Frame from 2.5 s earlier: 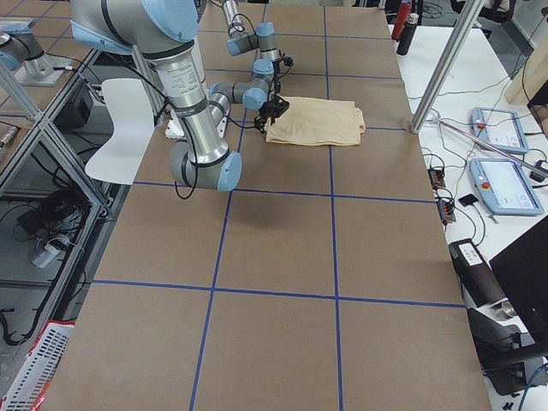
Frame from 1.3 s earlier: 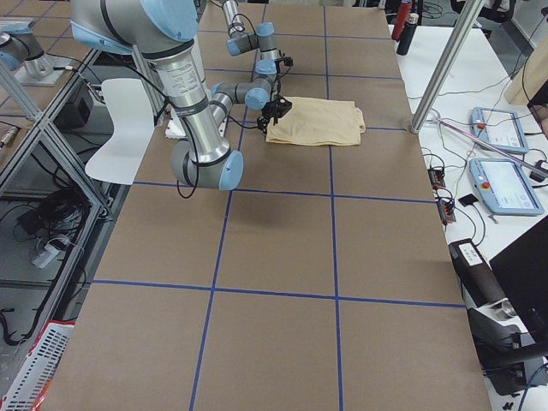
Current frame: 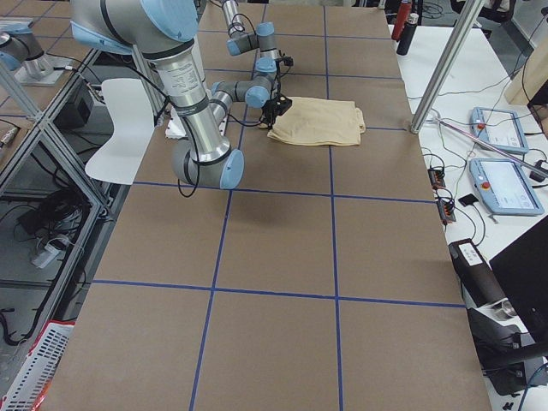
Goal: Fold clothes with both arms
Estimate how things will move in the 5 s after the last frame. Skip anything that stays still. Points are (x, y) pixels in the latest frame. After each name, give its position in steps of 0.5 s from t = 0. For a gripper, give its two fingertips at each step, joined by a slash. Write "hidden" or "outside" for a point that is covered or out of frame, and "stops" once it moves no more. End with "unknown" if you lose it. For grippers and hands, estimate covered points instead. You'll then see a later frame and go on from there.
pale yellow shirt: (313, 121) (312, 121) (308, 121) (298, 121) (296, 120) (298, 119) (301, 118) (309, 116) (314, 116) stops
robot's left gripper: (277, 102)/(278, 102) (277, 102)/(277, 102) (275, 101)/(275, 101) (257, 105)/(257, 105) (249, 101)/(249, 101) (249, 101)/(249, 101) (267, 92)/(267, 92) (297, 82)/(297, 82) (319, 86)/(319, 86) (325, 88)/(325, 88) (326, 90)/(326, 90)
robot's right gripper: (271, 127)/(271, 128) (271, 129)/(270, 129) (267, 127)/(266, 128) (259, 128)/(258, 128) (257, 127)/(257, 128) (272, 123)/(271, 124) (288, 115)/(287, 116) (306, 107)/(306, 108) (329, 107)/(328, 108) (339, 112)/(338, 112) (340, 111)/(339, 111)

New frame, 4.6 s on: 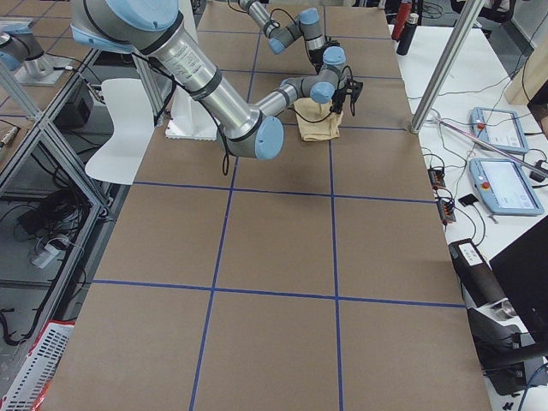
robot's left gripper: (325, 89)/(325, 89) (326, 90)/(327, 90) (326, 89)/(328, 90) (331, 73)/(337, 77) (332, 61)/(337, 65) (333, 54)/(337, 59) (333, 54)/(337, 59) (334, 54)/(337, 59) (335, 52)/(339, 57) (337, 47)/(341, 51) (338, 37)/(340, 42)
robot's right gripper: (339, 113)/(339, 113) (340, 110)/(339, 111) (340, 109)/(338, 112) (348, 100)/(341, 114) (328, 93)/(325, 108) (315, 103)/(319, 115) (319, 106)/(323, 117) (332, 102)/(336, 114) (342, 98)/(347, 110) (346, 94)/(351, 106) (351, 102)/(353, 115)

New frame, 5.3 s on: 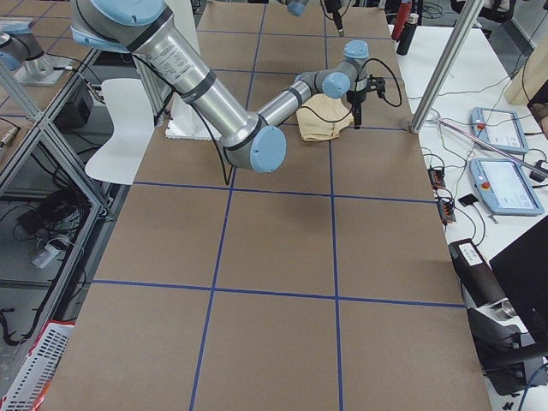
robot's left gripper: (340, 32)/(342, 37) (340, 22)/(339, 28) (337, 23)/(336, 30) (337, 11)/(333, 20) outside outside outside stops
robot's right gripper: (355, 114)/(357, 129) (354, 144)/(358, 160) (356, 175)/(357, 194) (357, 203)/(361, 225) (341, 231)/(350, 255) (312, 250)/(320, 277) (294, 257)/(298, 287) (289, 263)/(289, 294) (292, 269)/(290, 300) (300, 262)/(296, 293) (302, 257)/(298, 288)

